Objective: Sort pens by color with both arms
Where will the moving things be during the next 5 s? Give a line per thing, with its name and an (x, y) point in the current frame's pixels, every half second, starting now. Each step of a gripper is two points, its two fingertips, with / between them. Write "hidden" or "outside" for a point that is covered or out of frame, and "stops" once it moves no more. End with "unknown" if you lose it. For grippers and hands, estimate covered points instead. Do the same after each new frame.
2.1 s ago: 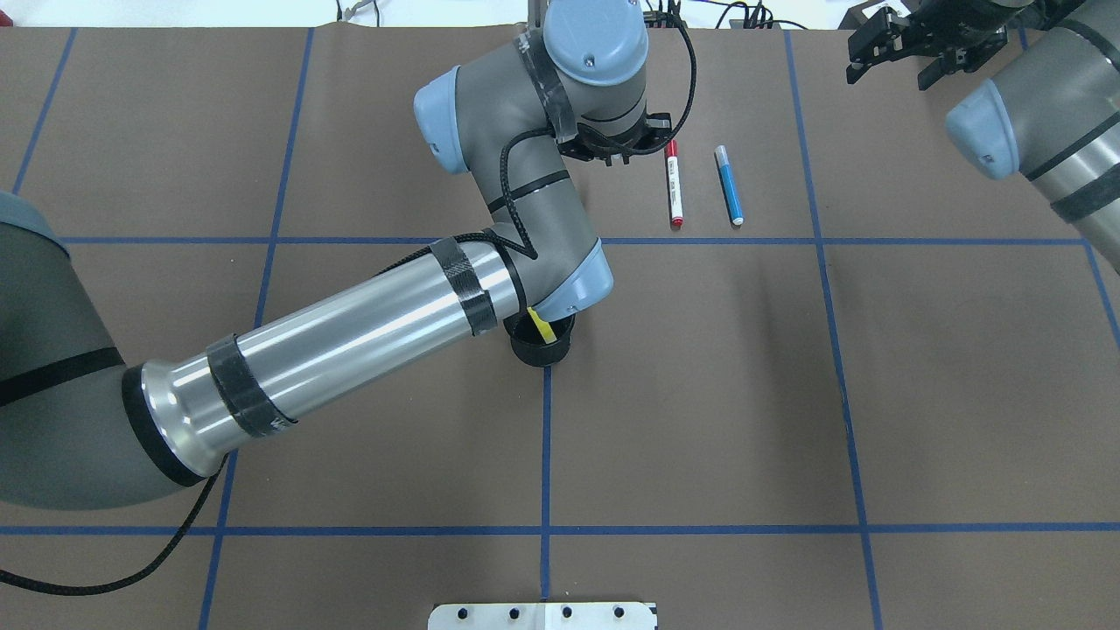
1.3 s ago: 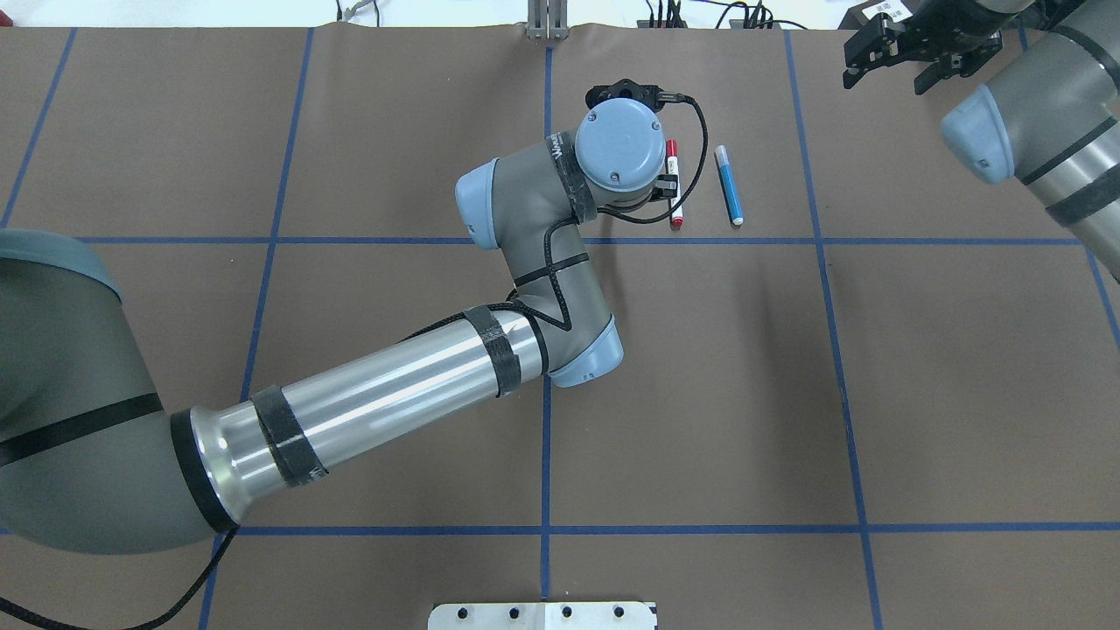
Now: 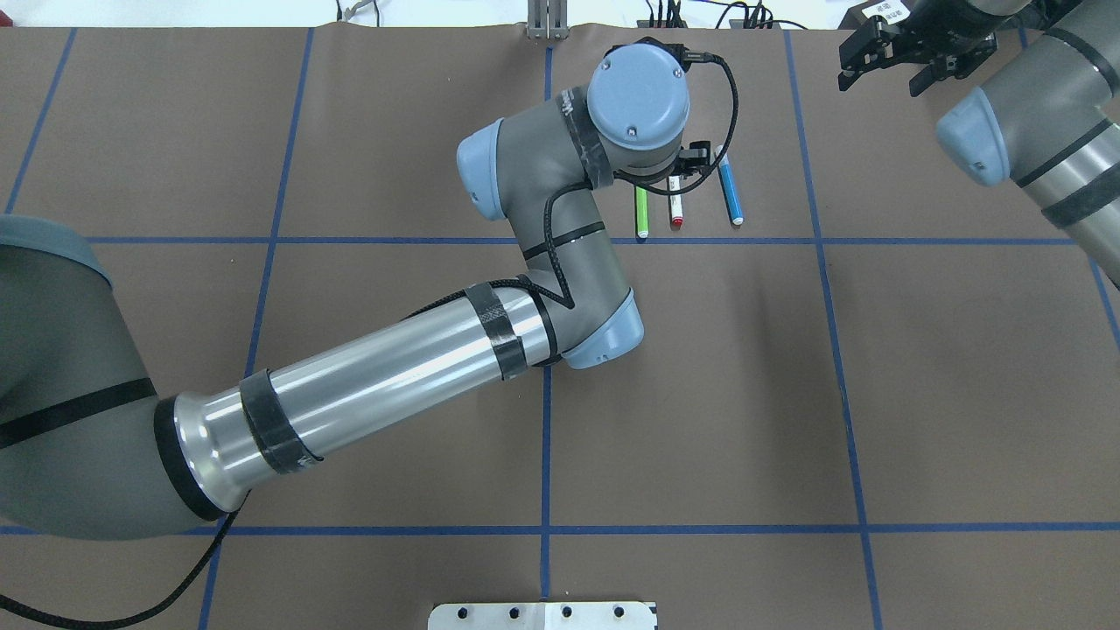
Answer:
robot's left gripper: (613, 171)/(680, 172) (558, 141)/(631, 143) (415, 142)/(488, 150) (328, 145)/(398, 158) (261, 144)/(326, 161) (235, 147)/(299, 162) (230, 151)/(295, 166) (226, 149)/(291, 164) (202, 139)/(264, 156) (166, 136)/(226, 153) (164, 138)/(224, 155)
robot's right gripper: (843, 86)/(908, 90) (833, 80)/(899, 84) (774, 75)/(840, 74) (701, 103)/(767, 98) (602, 128)/(675, 119) (524, 154)/(599, 140) (493, 169)/(567, 153) (469, 185)/(542, 167) (465, 206)/(537, 186) (462, 238)/(531, 214) (478, 267)/(534, 240)

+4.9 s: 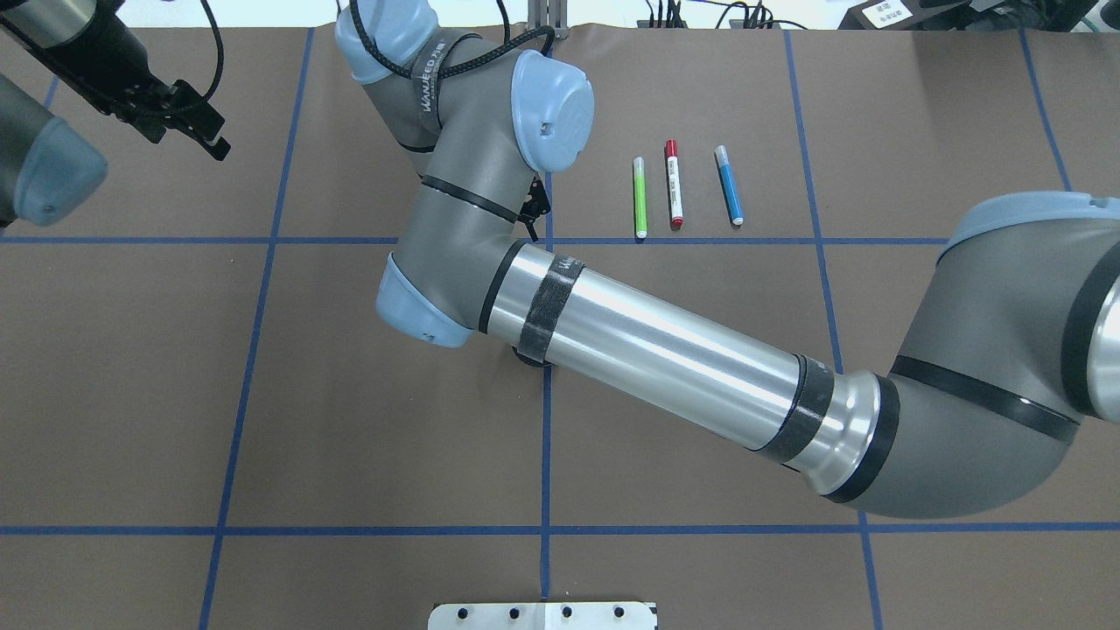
robot's right gripper: (473, 262)/(533, 236) (495, 276)/(530, 257) (506, 290)/(530, 277) (516, 293)/(534, 282) (518, 290)/(529, 283) (520, 267)/(532, 260) (527, 204)/(541, 198) (529, 138)/(544, 133) (535, 99)/(549, 96) (535, 86)/(548, 85) (545, 102)/(558, 103)

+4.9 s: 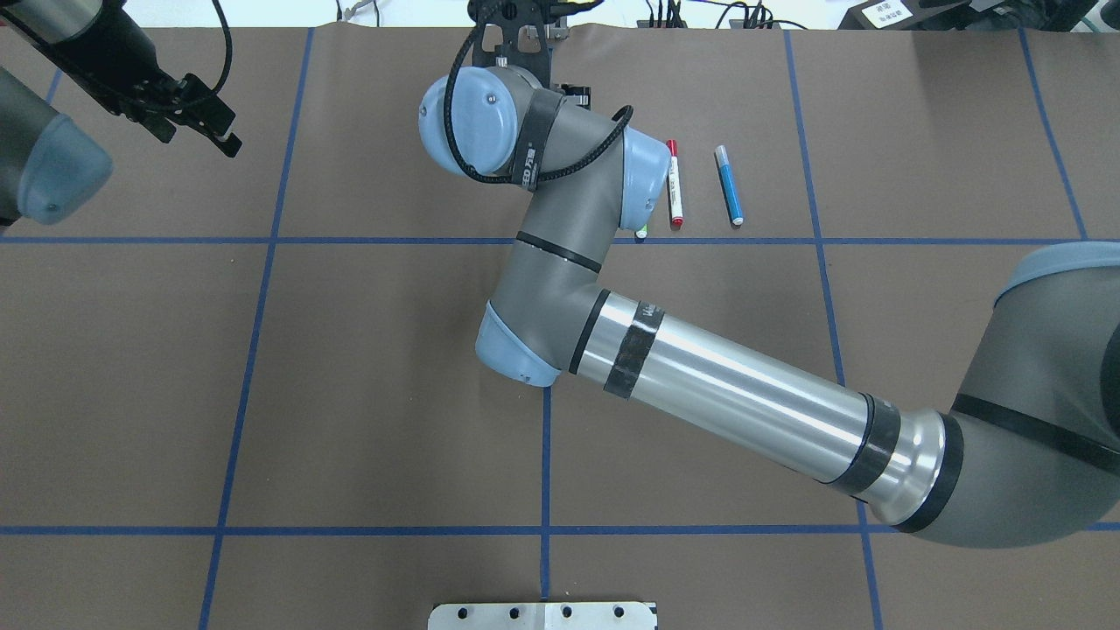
robot's left gripper: (175, 137)/(235, 151) (176, 138)/(236, 152) (176, 139)/(236, 152) (176, 138)/(237, 152) (175, 138)/(236, 152) (164, 129)/(226, 144) (94, 86)/(161, 107) outside/(10, 62) outside outside outside
robot's right gripper: (542, 93)/(555, 93) (563, 131)/(575, 133) (569, 146)/(585, 149) (545, 145)/(600, 154) (532, 123)/(595, 135) (572, 98)/(638, 104) (707, 71)/(778, 68) (902, 72)/(972, 56) (1114, 112)/outside outside outside

